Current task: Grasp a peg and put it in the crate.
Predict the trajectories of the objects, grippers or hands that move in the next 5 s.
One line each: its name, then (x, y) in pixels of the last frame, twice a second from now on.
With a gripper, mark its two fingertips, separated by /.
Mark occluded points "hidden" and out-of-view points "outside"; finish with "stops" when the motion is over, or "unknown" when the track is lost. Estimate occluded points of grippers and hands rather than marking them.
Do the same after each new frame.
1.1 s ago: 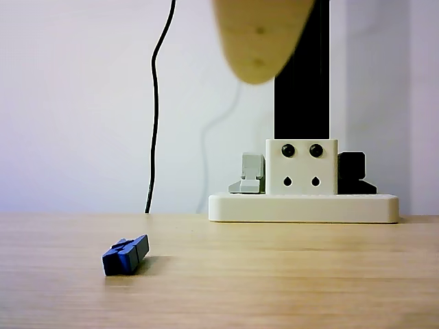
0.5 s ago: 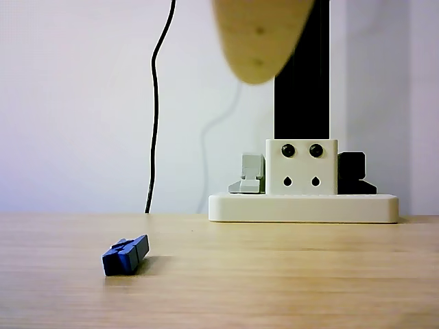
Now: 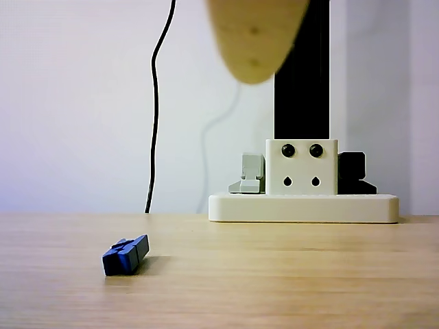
blue clothes peg: (126, 255) (126, 255) (126, 255) (208, 252) (265, 252) (236, 252) (233, 252) (255, 230) (253, 142) (254, 123) (256, 104)
white robot gripper: (248, 74)/(250, 82) (259, 186)/(263, 203) (263, 128)/(287, 150) (255, 196)/(276, 202) (219, 195)/(274, 198) (180, 206)/(272, 209) (194, 253)/(273, 257) (237, 239)/(273, 244) (237, 154)/(270, 158) (236, 135)/(270, 141) (236, 116)/(270, 124)

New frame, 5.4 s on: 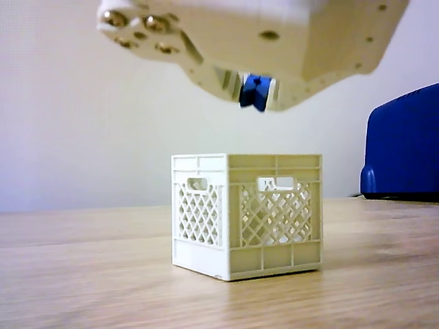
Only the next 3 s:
blue clothes peg: (257, 89) (256, 132) (254, 178) (251, 191) hidden hidden hidden
white robot gripper: (235, 101)/(270, 110) (235, 144)/(271, 152) (223, 150)/(273, 156) (244, 128)/(273, 138) (255, 71)/(272, 93) (250, 41)/(263, 60) outside

